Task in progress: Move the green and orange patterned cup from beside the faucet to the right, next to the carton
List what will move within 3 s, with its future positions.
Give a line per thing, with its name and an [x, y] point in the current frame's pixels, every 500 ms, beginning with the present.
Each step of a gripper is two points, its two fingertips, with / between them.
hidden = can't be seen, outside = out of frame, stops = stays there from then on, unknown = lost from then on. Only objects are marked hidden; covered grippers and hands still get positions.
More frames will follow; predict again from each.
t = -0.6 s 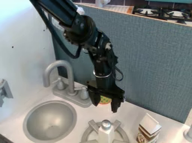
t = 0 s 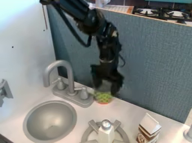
green and orange patterned cup: [103, 93] [103, 93] [103, 93] [103, 93] [103, 93] [106, 93] [118, 103]
black robot gripper: [97, 89]/[113, 96] [94, 87]/[110, 94] [92, 86]/[107, 92] [90, 84]/[104, 90] [90, 84]/[102, 90] [94, 89]/[105, 93] [106, 101]/[118, 102]

